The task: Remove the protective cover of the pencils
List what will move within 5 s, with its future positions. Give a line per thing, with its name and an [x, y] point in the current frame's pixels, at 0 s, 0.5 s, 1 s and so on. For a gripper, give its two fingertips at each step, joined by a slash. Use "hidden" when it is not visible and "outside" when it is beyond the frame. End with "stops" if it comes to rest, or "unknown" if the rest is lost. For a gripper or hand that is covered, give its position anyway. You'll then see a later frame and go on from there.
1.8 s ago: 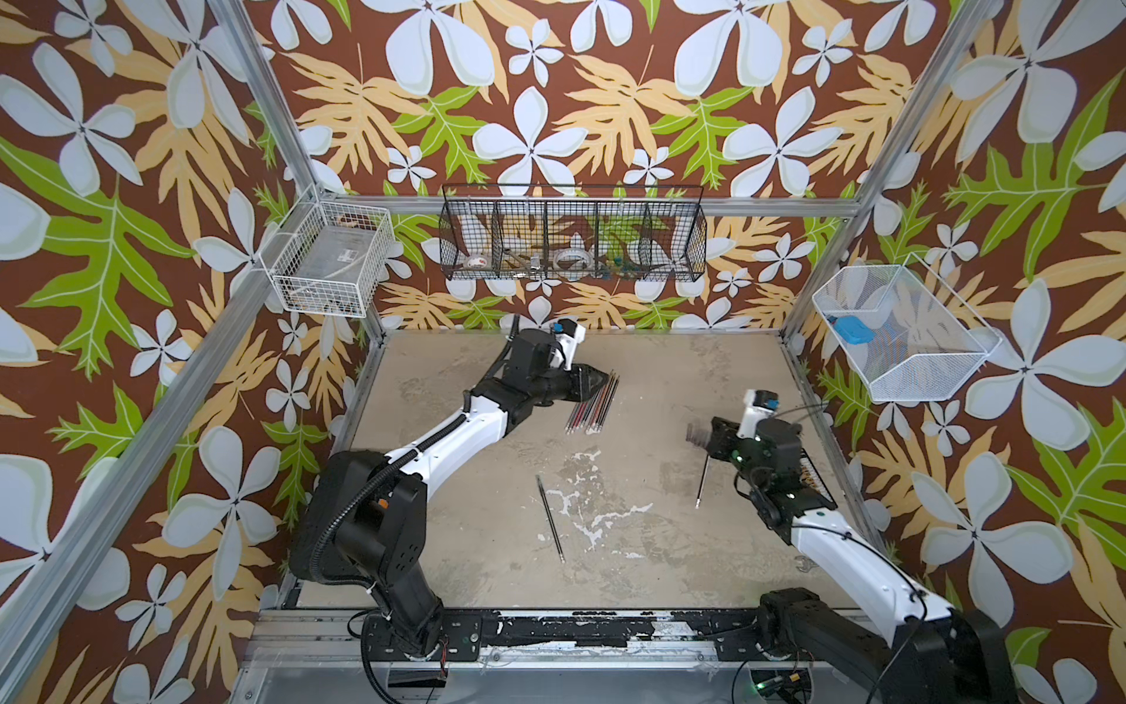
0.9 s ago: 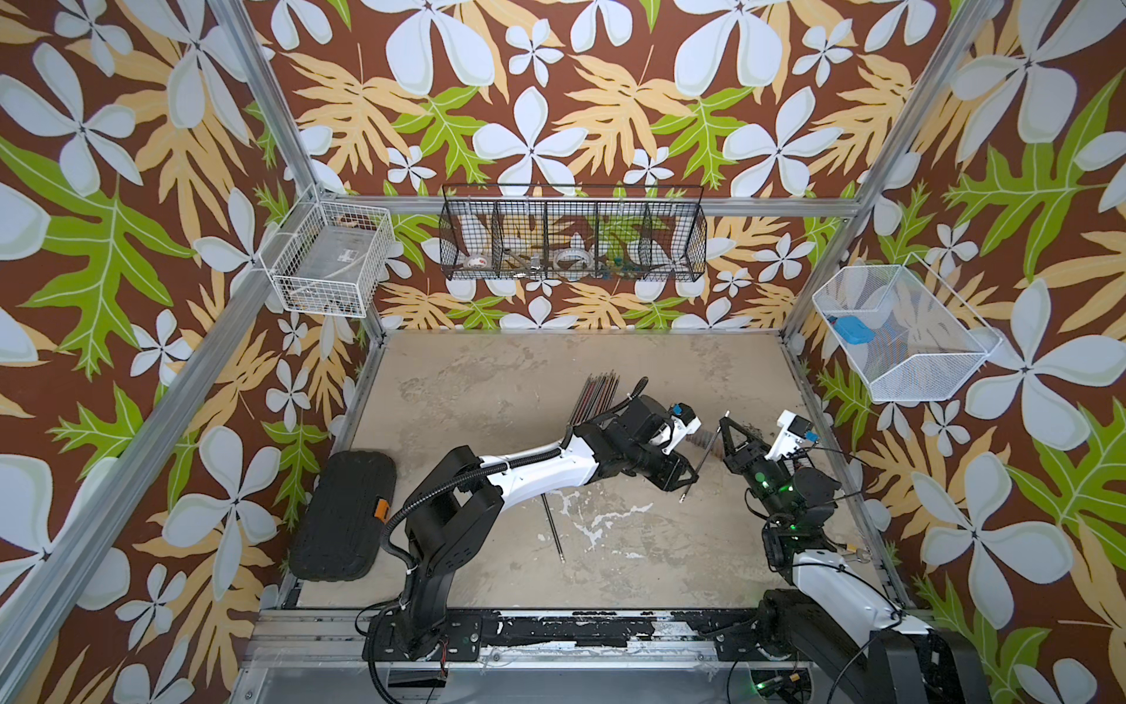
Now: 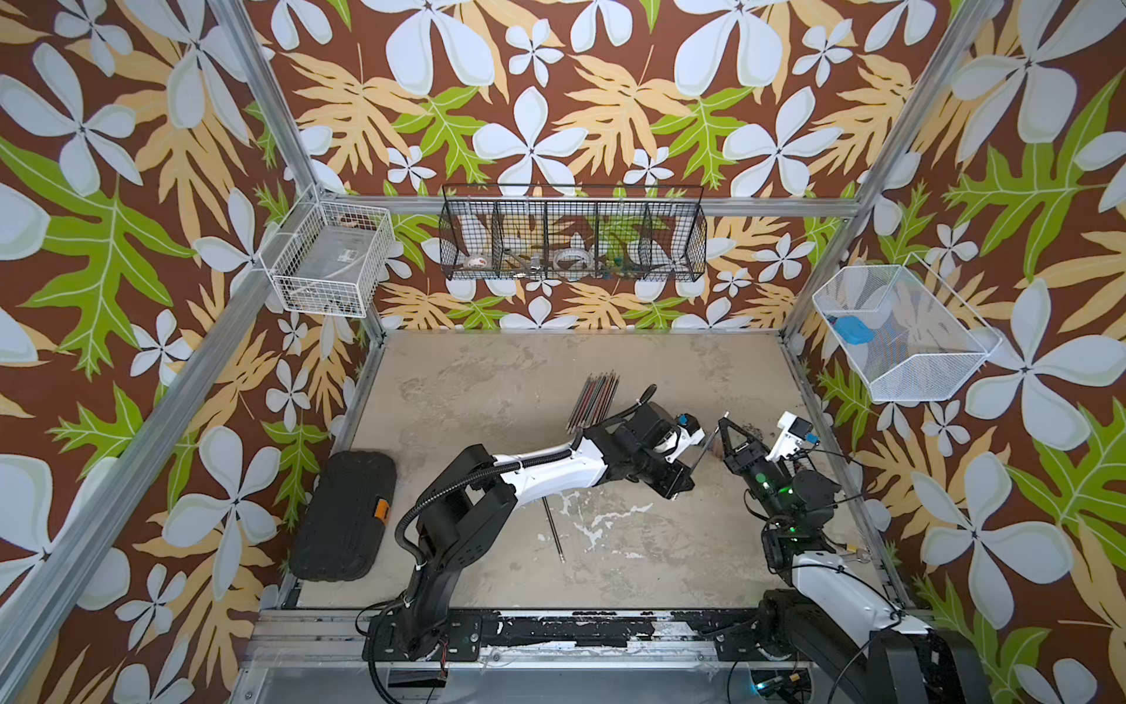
dark pencil: [698, 458] [693, 456] [688, 455] [684, 453] [679, 450] [675, 447] [670, 446] [675, 447] [684, 447] [680, 444] [638, 417]
clear pencil cap: hidden hidden hidden [705, 436] [703, 433] [701, 430] [699, 429] [706, 430] [717, 427] [738, 425] [750, 433]
robot's left gripper: [690, 484]/[691, 485] [688, 474]/[690, 476] [677, 474]/[679, 476] [673, 477]/[676, 479] [674, 477]/[676, 479] [666, 471]/[668, 473] [655, 468]/[657, 471] [659, 468]/[661, 471] [670, 462]/[671, 465] [662, 468]/[664, 471] [629, 429]/[631, 430]
robot's right gripper: [721, 421]/[722, 421] [731, 417]/[732, 418] [715, 419]/[729, 424] [710, 423]/[718, 428] [706, 424]/[708, 426] [707, 422]/[711, 426] [699, 425]/[702, 429] [702, 421]/[703, 422] [720, 420]/[720, 422] [746, 410]/[747, 412] [747, 435]/[749, 437]

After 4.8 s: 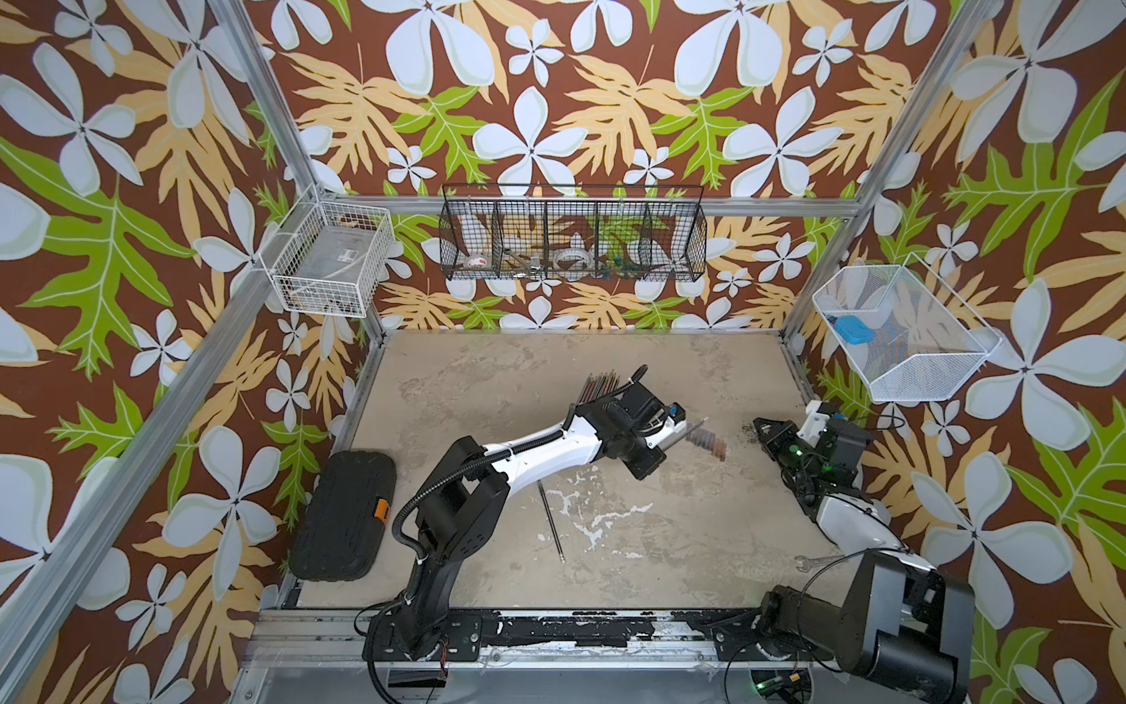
dark pencil: [672, 442] [586, 380] [567, 377] [565, 388] [567, 395] stops
dark green pencil: [549, 516] [549, 516] [549, 516] [549, 516] [549, 516] [549, 516] [549, 516] [549, 516] [549, 516] [609, 489] [711, 475]
clear pencil cap: [755, 424] [743, 446] [736, 453] [731, 455] [729, 455] [727, 454] [727, 454] hidden hidden hidden hidden
clear pencil cap: [561, 554] [561, 554] [561, 554] [561, 554] [561, 554] [561, 554] [561, 554] [561, 554] [561, 554] [616, 526] [695, 507]
robot's left gripper: [654, 460]/[656, 462] [581, 397]/[584, 397] [555, 403]/[557, 403] [561, 411]/[564, 411] [565, 412]/[570, 413] [569, 396]/[574, 397] [572, 360]/[578, 361] [556, 347]/[561, 348] [558, 350]/[563, 350] [572, 362]/[578, 363] [677, 458]/[686, 465]
robot's right gripper: [755, 421]/[757, 423] [740, 447]/[743, 449] [735, 456]/[738, 458] [729, 454]/[735, 458] [728, 454]/[733, 459] [735, 443]/[741, 448] [617, 451]/[626, 449] [525, 476]/[536, 470] [537, 487]/[546, 482] [598, 449]/[599, 449] [734, 429]/[735, 430]

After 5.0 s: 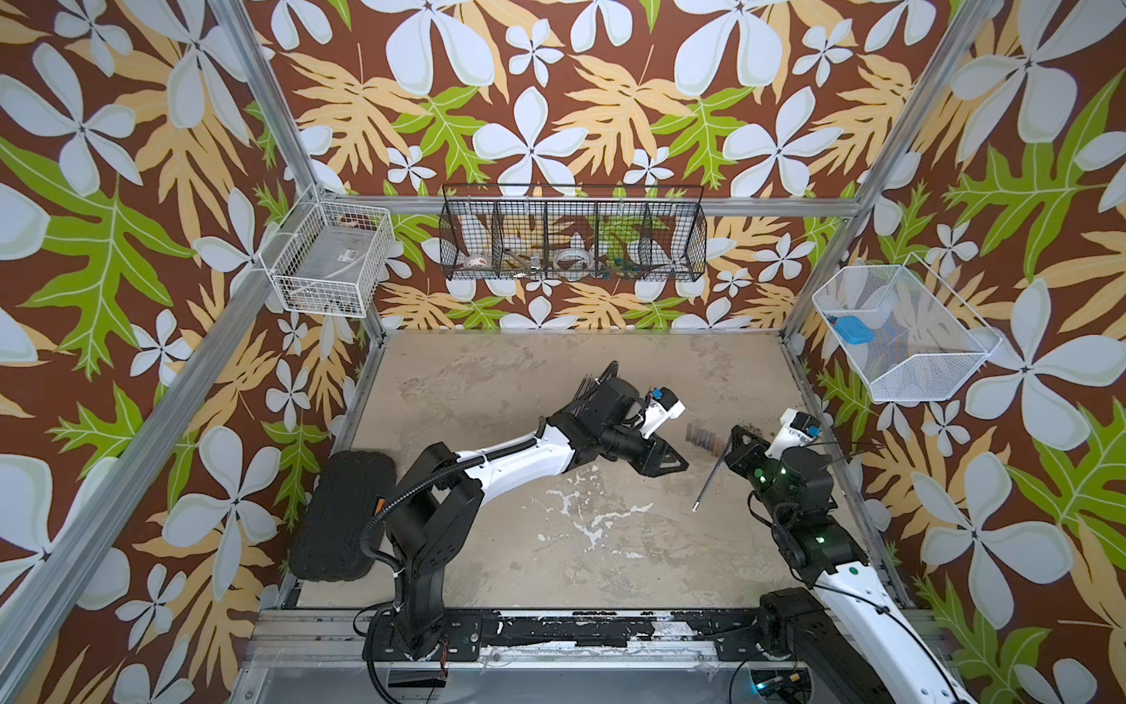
dark green pencil: [711, 475] [698, 478] [689, 467] [675, 454] [674, 453] [676, 451] [678, 438] [604, 382] [563, 383] [564, 395] [565, 396]
clear pencil cap: [695, 507] [679, 508] [682, 481] [705, 434] [704, 434] [707, 431] [723, 422] [747, 436] [743, 457] [733, 458] hidden
robot's left gripper: [677, 458]/[686, 465] [691, 482]/[701, 491] [688, 479]/[690, 481] [669, 476]/[671, 478] [670, 475]/[672, 477] [670, 475]/[673, 477] [674, 467]/[676, 469] [617, 411]/[619, 412] [554, 396]/[556, 396] [553, 402]/[560, 403] [522, 386]/[558, 392]
robot's right gripper: [734, 429]/[735, 430] [724, 437]/[725, 437] [718, 414]/[733, 425] [713, 423]/[723, 429] [703, 437]/[709, 442] [704, 428]/[705, 429] [731, 407]/[731, 408] [751, 419]/[752, 421] [745, 460]/[747, 461] [733, 455]/[741, 462] [745, 427]/[763, 438]

